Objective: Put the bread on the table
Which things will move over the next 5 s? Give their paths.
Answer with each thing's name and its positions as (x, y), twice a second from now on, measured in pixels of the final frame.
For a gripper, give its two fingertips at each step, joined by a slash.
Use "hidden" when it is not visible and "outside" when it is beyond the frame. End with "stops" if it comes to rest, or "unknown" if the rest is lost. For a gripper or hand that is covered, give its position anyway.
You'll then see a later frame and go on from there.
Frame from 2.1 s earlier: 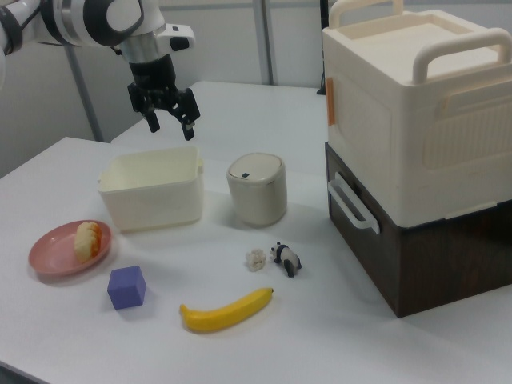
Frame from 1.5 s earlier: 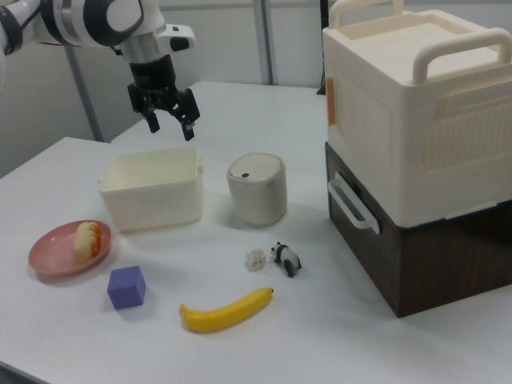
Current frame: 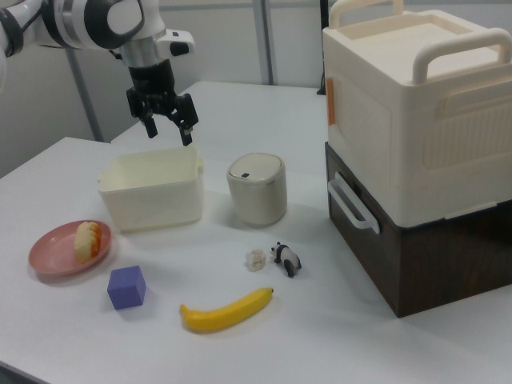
orange-topped bread loaf: (87, 242) (87, 242) (87, 242) (87, 242) (87, 242) (87, 242) (87, 242) (87, 242) (87, 242) (87, 242) (93, 208)
gripper: (188, 144)/(156, 138) (147, 162)/(111, 160) (108, 174)/(67, 177) (107, 198)/(72, 202) (98, 219)/(64, 226) (95, 223)/(60, 231) (104, 229)/(70, 237) (99, 238)/(65, 246) (97, 243)/(72, 250) (92, 245)/(85, 247) (97, 205)/(89, 207)

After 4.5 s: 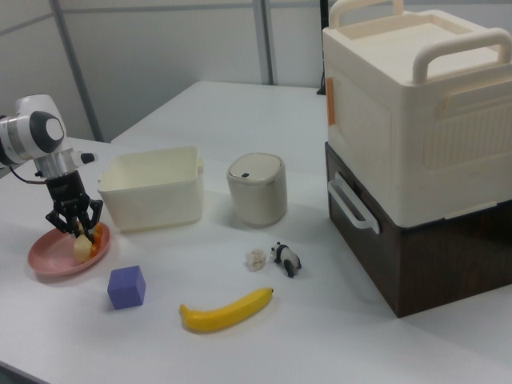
orange-topped bread loaf: (87, 242) (93, 207) (112, 187) (153, 192) (183, 195) (186, 207) (208, 254) (225, 288) stops
cream rectangular plastic tub: (152, 189) (158, 190) stops
gripper: (92, 244)/(85, 246) (97, 205)/(89, 206) (105, 185)/(97, 187) (150, 190)/(142, 191) (186, 198)/(178, 198) (185, 198)/(172, 199) (199, 183)/(164, 184) (204, 175)/(170, 176) (206, 157)/(173, 154) (192, 149)/(162, 140) (191, 142)/(162, 133)

